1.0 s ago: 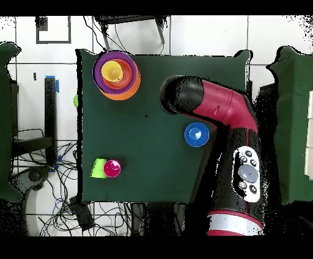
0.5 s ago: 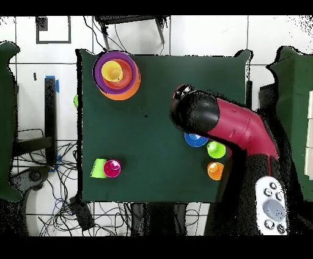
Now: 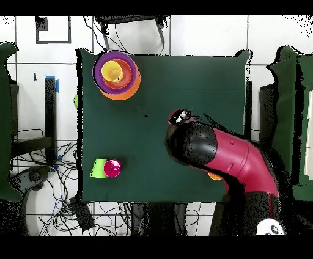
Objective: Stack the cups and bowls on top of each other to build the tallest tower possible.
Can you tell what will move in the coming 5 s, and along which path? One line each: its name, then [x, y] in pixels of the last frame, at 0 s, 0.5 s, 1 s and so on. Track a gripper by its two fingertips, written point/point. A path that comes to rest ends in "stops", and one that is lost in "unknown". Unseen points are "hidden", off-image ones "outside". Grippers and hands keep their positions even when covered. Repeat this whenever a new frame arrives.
robot gripper: [178, 136]/[189, 129] [163, 146]/[175, 139] [150, 147]/[161, 140] [135, 151]/[147, 145] [122, 158]/[134, 151] [111, 161]/[123, 155] [112, 162]/[124, 155] [106, 165]/[118, 158] [104, 166]/[116, 159] [107, 165]/[119, 158] [106, 170]/[118, 163]

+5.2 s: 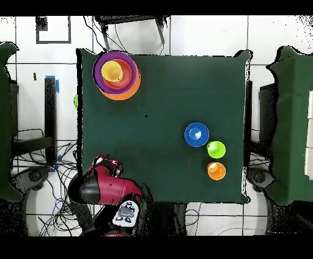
pink cup: [112, 168] [112, 168] [112, 168] [112, 170] [113, 175] [114, 177] [115, 178] [118, 177] [122, 174] [125, 175] [130, 175]
light green cup: hidden [100, 168] [100, 168] [98, 171] [95, 176] [93, 178] stops
robot gripper: [105, 172]/[117, 166] [104, 176]/[115, 170] [103, 178]/[114, 172] [103, 181]/[112, 175] [103, 184]/[109, 179] [104, 185]/[110, 182] [107, 186]/[112, 182] [111, 184]/[117, 180] [115, 182]/[121, 178] [117, 181]/[125, 176] [116, 182]/[127, 175]

